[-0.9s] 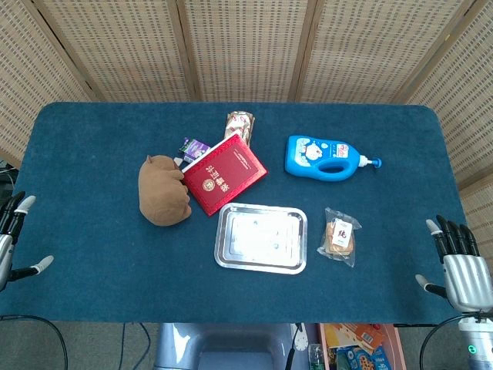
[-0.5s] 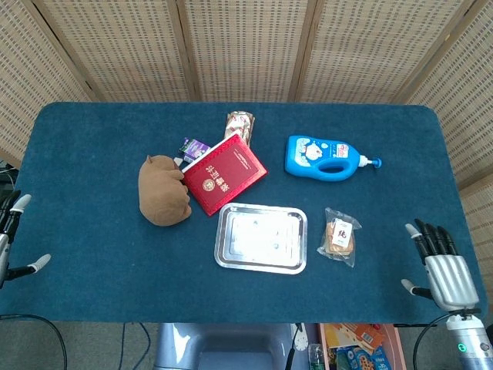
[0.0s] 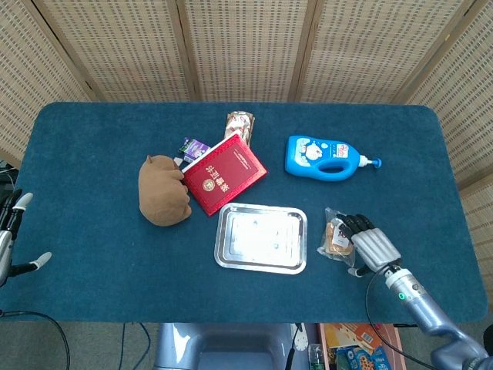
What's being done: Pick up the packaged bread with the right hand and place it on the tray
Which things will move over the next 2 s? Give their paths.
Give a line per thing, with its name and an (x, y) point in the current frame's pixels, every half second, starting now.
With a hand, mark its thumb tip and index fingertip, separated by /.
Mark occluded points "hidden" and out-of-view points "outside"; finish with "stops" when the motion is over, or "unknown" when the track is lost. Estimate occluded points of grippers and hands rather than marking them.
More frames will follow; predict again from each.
packaged bread: (339, 237) (332, 235) (299, 234) (257, 240) (247, 242)
right robot hand: (350, 271)/(333, 220) (341, 258)/(326, 215) (312, 249)/(291, 210) (269, 251)/(246, 221) (265, 246)/(240, 206)

